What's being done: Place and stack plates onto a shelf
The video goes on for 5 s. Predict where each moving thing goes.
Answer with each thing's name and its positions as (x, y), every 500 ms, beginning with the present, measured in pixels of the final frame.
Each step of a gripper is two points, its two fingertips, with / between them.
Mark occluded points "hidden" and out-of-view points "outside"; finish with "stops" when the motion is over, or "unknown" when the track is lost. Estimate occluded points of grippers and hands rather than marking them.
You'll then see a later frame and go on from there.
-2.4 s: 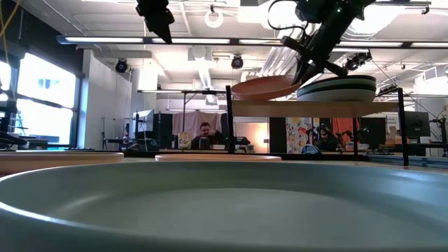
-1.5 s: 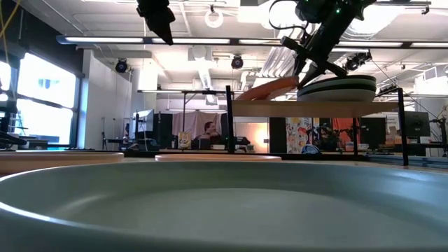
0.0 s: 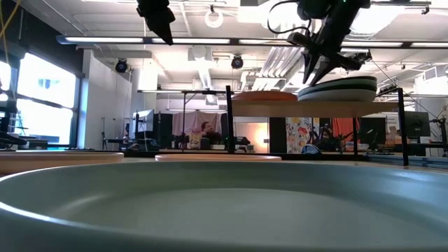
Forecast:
robot's left gripper: (169, 39)/(172, 44) (170, 40)/(172, 45) (171, 40)/(173, 44) (171, 40)/(173, 44) (171, 40)/(173, 44) (171, 40)/(173, 44) (171, 40)/(173, 44) (171, 40)/(173, 44) (171, 40)/(173, 44) (160, 53)/(163, 54) (124, 71)/(126, 74)
robot's right gripper: (304, 85)/(310, 87) (300, 82)/(306, 85) (281, 90)/(286, 93) (286, 95)/(292, 97) (289, 94)/(295, 97) (274, 71)/(279, 75) (269, 73)/(275, 77) (268, 86)/(274, 89) (268, 86)/(274, 89) (274, 71)/(280, 77) (281, 102)/(289, 108)

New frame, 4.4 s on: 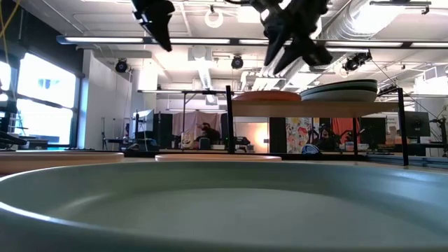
orange plate: (218, 162) (218, 162) (218, 162) (218, 162) (218, 162) (218, 162) (220, 156) (234, 125) (250, 87) (263, 68) (264, 65)
robot's left gripper: (167, 49)/(170, 51) (130, 64)/(133, 67) (107, 87)/(108, 91) (107, 87)/(108, 91) (108, 87)/(109, 91) (110, 88)/(111, 92) (110, 88)/(111, 92) (112, 88)/(113, 92) (124, 94)/(127, 95) (128, 94)/(132, 94) (131, 94)/(136, 94)
robot's right gripper: (267, 67)/(273, 73) (280, 96)/(288, 102) (278, 128)/(286, 133) (270, 154)/(280, 158) (271, 155)/(280, 159) (273, 166)/(280, 168) (275, 159)/(276, 159) (271, 98)/(272, 98) (279, 62)/(279, 62) (292, 75)/(292, 75) (294, 76)/(294, 76)

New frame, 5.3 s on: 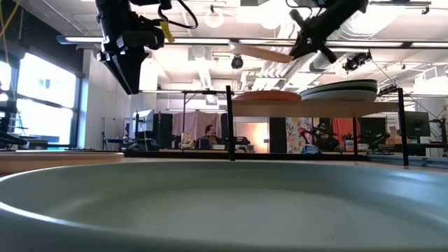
orange plate: (261, 52) (264, 77) (266, 94) stops
robot's right gripper: (287, 60)/(287, 60) (288, 78)/(288, 78) (290, 92)/(290, 92) (291, 93)/(291, 93) (288, 91)/(288, 91) (288, 91)/(288, 91) (289, 92)/(289, 92) (290, 92)/(290, 92) (291, 92)/(291, 93) (285, 89)/(291, 93) (286, 69)/(292, 73)

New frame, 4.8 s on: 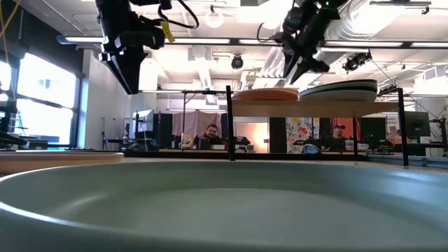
robot's left gripper: (132, 94)/(135, 94) (132, 94)/(135, 94) (132, 94)/(135, 94) (137, 93)/(142, 93) (142, 93)/(148, 90) (114, 95)/(119, 89) (69, 126)/(74, 123) (46, 147)/(49, 143) (33, 165)/(35, 163) (29, 172)/(31, 170) (32, 170)/(32, 170)
robot's right gripper: (284, 79)/(290, 83) (288, 57)/(293, 63) (288, 27)/(292, 36) outside outside outside/(284, 7) outside/(276, 11) outside/(276, 11) outside/(272, 8) outside/(268, 6) outside/(266, 8)

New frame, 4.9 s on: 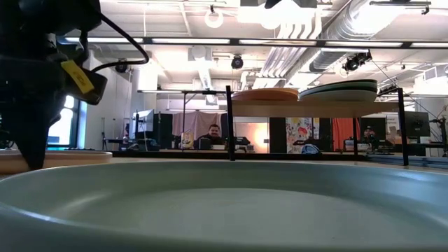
orange plate: (39, 163) (62, 141) (104, 107) (153, 69) (173, 55) (179, 53) (182, 50) (181, 50) (184, 53) (201, 53) (230, 48)
robot's left gripper: (32, 171)/(32, 171) (43, 143)/(42, 143) (60, 94)/(59, 94) (110, 66)/(110, 66) (131, 60)/(130, 60) (136, 58)/(135, 58) (140, 56)/(139, 56) (141, 58)/(138, 59) (142, 59)/(136, 62) (135, 61)/(130, 63) (139, 64)/(135, 66)
robot's right gripper: outside/(266, 7) (243, 12)/(255, 24) (231, 43)/(247, 54) (220, 51)/(235, 62) (218, 51)/(232, 62) (220, 54)/(225, 57) (221, 54)/(221, 54) (221, 54)/(221, 54) (224, 58)/(224, 58) (234, 64)/(235, 64) (254, 56)/(254, 56)

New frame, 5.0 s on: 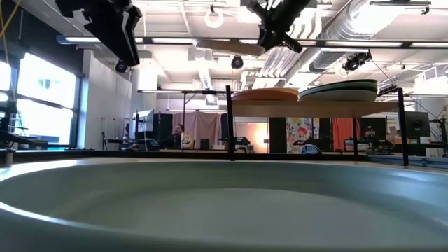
orange plate: (230, 48) (257, 69) (263, 85) (264, 88) (264, 90) (264, 90) (264, 90) (264, 90) (264, 90) (264, 90) (267, 92)
robot's left gripper: (139, 64)/(135, 66) (148, 68)/(146, 69) (161, 68)/(161, 68) stops
robot's right gripper: (254, 56)/(254, 56) (278, 73)/(278, 73) (285, 86)/(285, 86) (285, 93)/(285, 93) (280, 92)/(286, 94) (290, 83)/(296, 87) (289, 84)/(295, 87) (293, 87)/(299, 90) (288, 79)/(293, 82) (277, 91)/(282, 94) (283, 98)/(289, 100)

